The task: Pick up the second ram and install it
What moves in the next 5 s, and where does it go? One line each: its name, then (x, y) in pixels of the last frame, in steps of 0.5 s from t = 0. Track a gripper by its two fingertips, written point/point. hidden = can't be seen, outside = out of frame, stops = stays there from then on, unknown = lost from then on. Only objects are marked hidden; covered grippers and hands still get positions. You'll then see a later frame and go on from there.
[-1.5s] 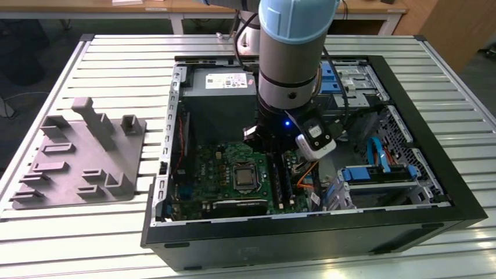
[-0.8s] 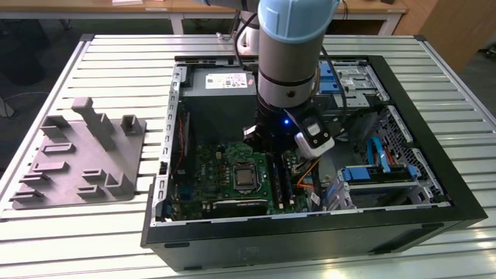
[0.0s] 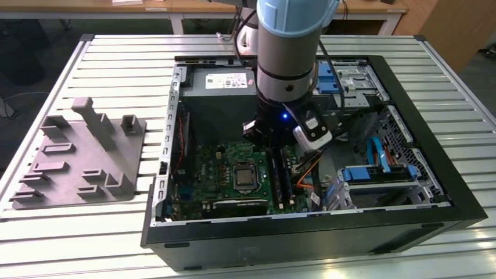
gripper: (277, 155)/(277, 155) (277, 154)/(277, 154) (278, 151)/(278, 151) (278, 152)/(278, 152) (278, 155)/(278, 155) (279, 158)/(279, 158) (279, 161)/(279, 161) (280, 164)/(280, 164) (280, 166)/(280, 166) stops

